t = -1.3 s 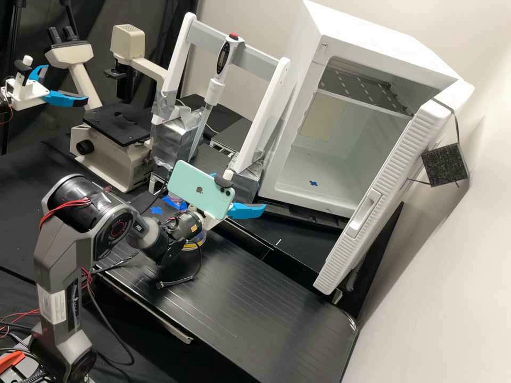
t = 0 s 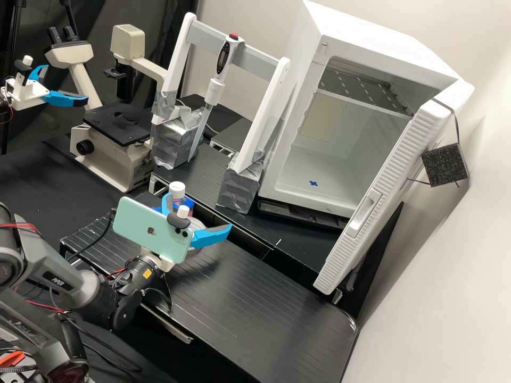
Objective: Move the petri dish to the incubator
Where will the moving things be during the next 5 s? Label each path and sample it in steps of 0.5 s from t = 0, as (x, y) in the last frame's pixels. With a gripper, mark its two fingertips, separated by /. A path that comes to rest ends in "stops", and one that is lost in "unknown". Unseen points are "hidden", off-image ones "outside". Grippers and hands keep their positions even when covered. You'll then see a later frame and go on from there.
robot's right gripper: (229, 229)/(169, 198) (222, 234)/(161, 205) (217, 242)/(155, 214) (211, 237)/(164, 216) (218, 244)/(157, 215) (213, 234)/(167, 214) (217, 241)/(155, 214) (215, 240)/(152, 215) (217, 244)/(154, 219) (213, 239)/(167, 220) (216, 239)/(172, 218)

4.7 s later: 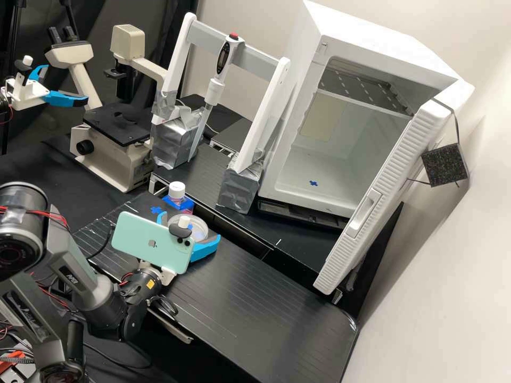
clear petri dish: (188, 231) (195, 233) (202, 235) (258, 232) (304, 203) (320, 184) (326, 185) stops
robot's right gripper: (215, 239)/(170, 219) (217, 239)/(172, 218) (222, 242)/(179, 219) (277, 251)/(240, 217) (330, 215)/(295, 182) (342, 190)/(309, 162) (349, 194)/(317, 169) (350, 196)/(306, 165) (346, 196)/(302, 165) (340, 205)/(293, 173) (332, 226)/(281, 188)

